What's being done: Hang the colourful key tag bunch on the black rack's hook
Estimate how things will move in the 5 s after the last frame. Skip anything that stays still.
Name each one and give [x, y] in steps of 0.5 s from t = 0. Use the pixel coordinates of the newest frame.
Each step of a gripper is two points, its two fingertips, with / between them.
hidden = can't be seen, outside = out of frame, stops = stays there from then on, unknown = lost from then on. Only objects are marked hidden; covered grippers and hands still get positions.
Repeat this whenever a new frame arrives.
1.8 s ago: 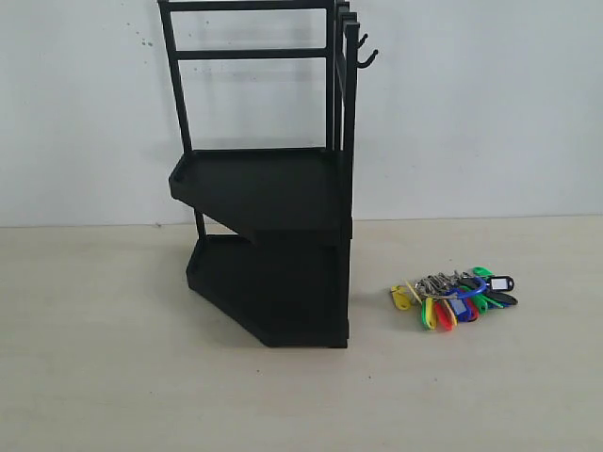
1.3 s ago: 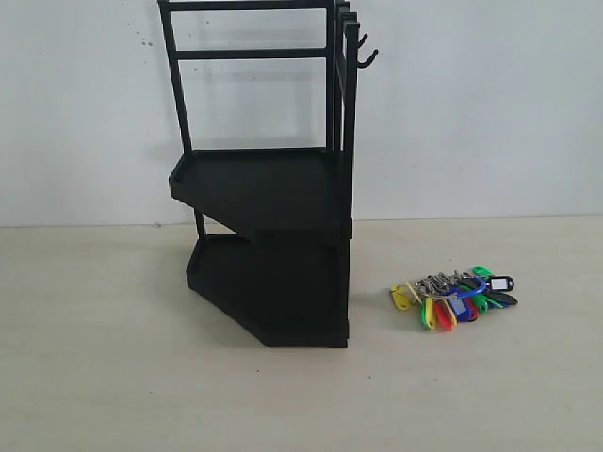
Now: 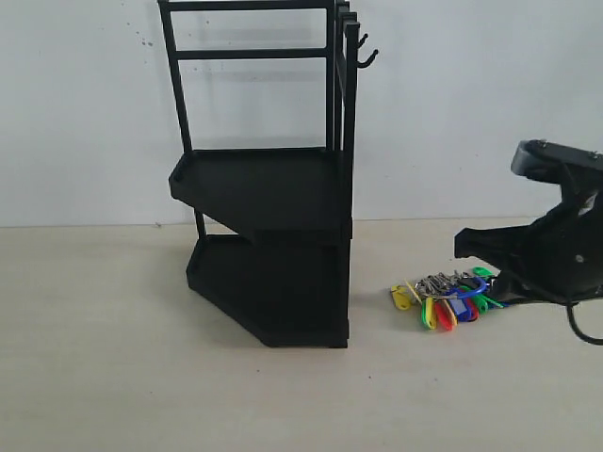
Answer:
colourful key tag bunch: [454, 298] [454, 298] [454, 298] [454, 298] [454, 298] [452, 299] [454, 298] [481, 273] [513, 239] [520, 233] [521, 225]
robot's right gripper: [492, 293]/[503, 295] [440, 281]/[475, 297] [461, 279]/[494, 298] [460, 278]/[490, 298] [460, 271]/[489, 290] [470, 285]/[475, 289] [473, 266]/[476, 268] [493, 203]/[497, 204] [563, 154]/[567, 153] [556, 154]/[560, 153] [535, 149]/[540, 148]

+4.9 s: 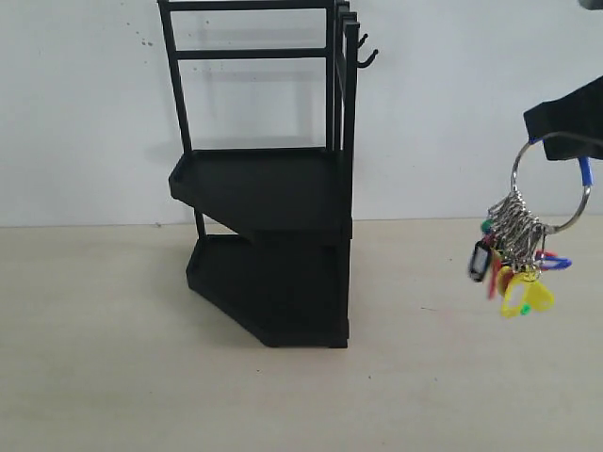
colourful key tag bunch: [526, 228] [500, 216] [459, 171] [443, 135] [408, 135] [367, 129] [364, 139] [364, 141] stops
robot's right gripper: [545, 147]/[549, 146] [509, 135]/[514, 133] [488, 82]/[492, 81] [477, 56]/[481, 56] [431, 65]/[435, 65] [394, 56]/[398, 55] [373, 55]/[377, 54] [373, 61]/[376, 60] [352, 62]/[398, 52] [402, 35]/[437, 30] [453, 90]/[489, 85]

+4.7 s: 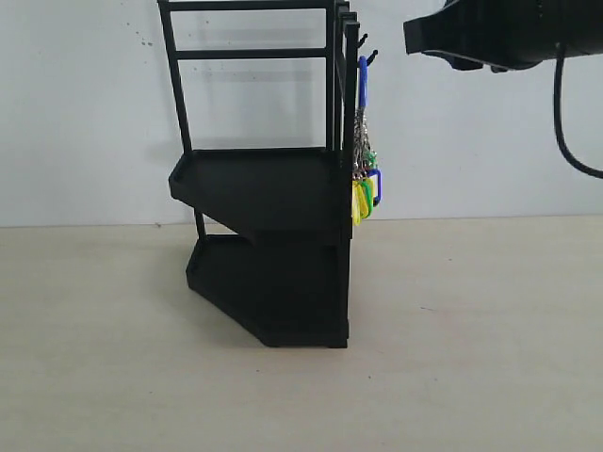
robot's right gripper: [419, 43]/[453, 37] [489, 157]/[499, 157] [501, 233]/[501, 233] [500, 237]/[500, 237] [500, 237]/[500, 237] [579, 218]/[579, 218] outside outside outside outside outside

